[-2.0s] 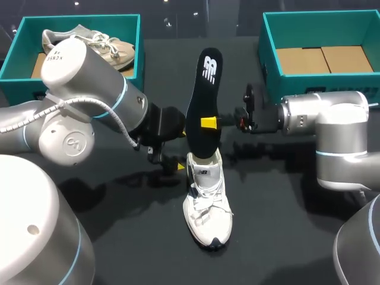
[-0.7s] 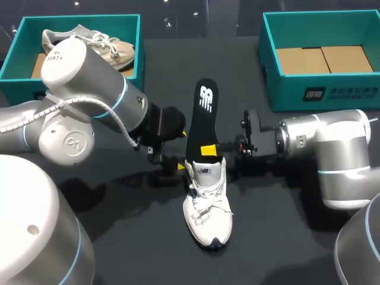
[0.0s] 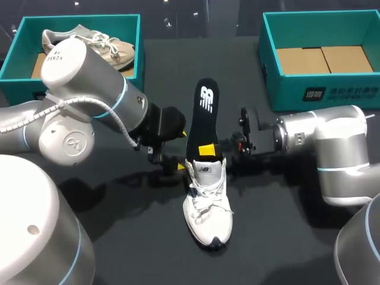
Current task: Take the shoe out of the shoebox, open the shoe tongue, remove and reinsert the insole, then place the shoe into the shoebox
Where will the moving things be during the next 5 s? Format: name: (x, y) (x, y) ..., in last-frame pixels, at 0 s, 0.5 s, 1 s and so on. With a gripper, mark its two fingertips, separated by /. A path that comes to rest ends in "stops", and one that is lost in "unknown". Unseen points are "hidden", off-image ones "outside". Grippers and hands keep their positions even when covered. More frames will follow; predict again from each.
black insole: (204, 133) (204, 133) (204, 142) (205, 151) (205, 157) (205, 160) (205, 170) (205, 176) (206, 181) (207, 188) (207, 189)
robot's right gripper: (199, 151)/(198, 149) (197, 141)/(196, 138) (196, 133)/(196, 132) (197, 151)/(197, 151) (193, 150)/(193, 148) (197, 137)/(197, 136) (197, 154)/(197, 154) (195, 149)/(196, 147) (196, 147)/(196, 147) (194, 156)/(195, 155) (198, 144)/(199, 143)

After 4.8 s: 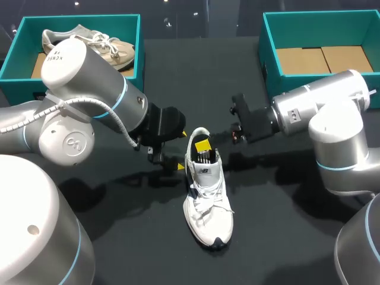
robot's left gripper: (183, 139)/(181, 168) (183, 139)/(181, 168) (183, 139)/(181, 168) (175, 136)/(173, 165) (153, 129)/(150, 157) (130, 121)/(123, 149) (115, 112)/(101, 139) (112, 110)/(98, 137) (104, 104)/(86, 129) stops
robot's right gripper: (195, 149)/(197, 146) (197, 148)/(197, 148) (195, 154)/(195, 153) (207, 147)/(209, 145) (225, 143)/(228, 142) (244, 134)/(249, 134) (251, 126)/(251, 126) (247, 125)/(248, 125) (226, 133)/(226, 133) (217, 134)/(217, 134) (217, 144)/(217, 144)

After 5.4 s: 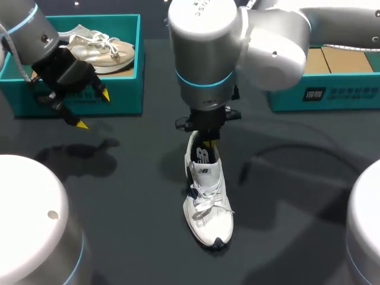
robot's right gripper: (208, 143)/(208, 143) (208, 155)/(208, 155) (215, 158)/(215, 158) (208, 166)/(208, 166) (203, 153)/(203, 153) (200, 165)/(200, 165) (200, 166)/(200, 166) (204, 163)/(205, 163) (193, 170)/(211, 168) (185, 171)/(218, 167) (186, 170)/(220, 166)

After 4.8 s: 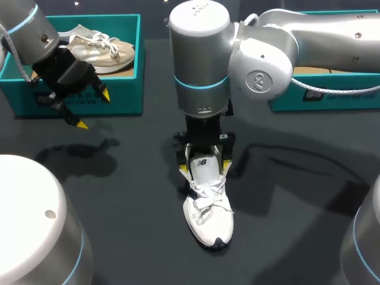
robot's right gripper: (186, 170)/(220, 167) (187, 171)/(221, 167) (194, 179)/(223, 175) (204, 184)/(220, 181) (204, 173)/(212, 171) (203, 167)/(210, 166) (201, 163)/(208, 161) (195, 156)/(204, 150) (188, 149)/(202, 126) (195, 148)/(196, 117) (193, 143)/(190, 114)

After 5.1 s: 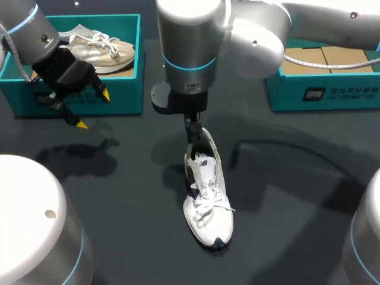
white sneaker: (207, 192) (207, 192) (207, 192) (207, 192) (205, 192) (206, 186) (213, 169) (217, 158) (243, 122) (290, 85) (315, 64)
robot's right gripper: (193, 143)/(190, 115) (197, 147)/(194, 122) (199, 150)/(196, 131) (199, 151)/(198, 137) (198, 149)/(197, 140) (199, 145)/(199, 142) (210, 119)/(210, 115) (211, 116)/(211, 112) (238, 75)/(237, 71) (286, 38)/(285, 34) (299, 28)/(298, 24)

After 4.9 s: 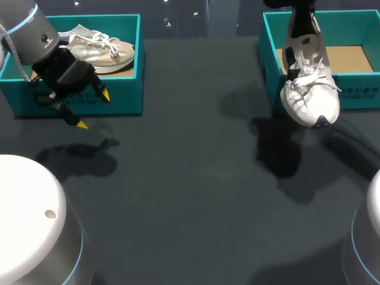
white sneaker: (309, 67) (341, 52) (374, 37) (376, 34) (369, 31) (359, 34) (350, 38) (345, 36) (343, 32) (340, 37) (338, 46)
robot's right gripper: (298, 28)/(298, 24) (326, 12)/(325, 8) (361, 2)/outside (379, 2)/outside outside outside outside outside outside outside outside

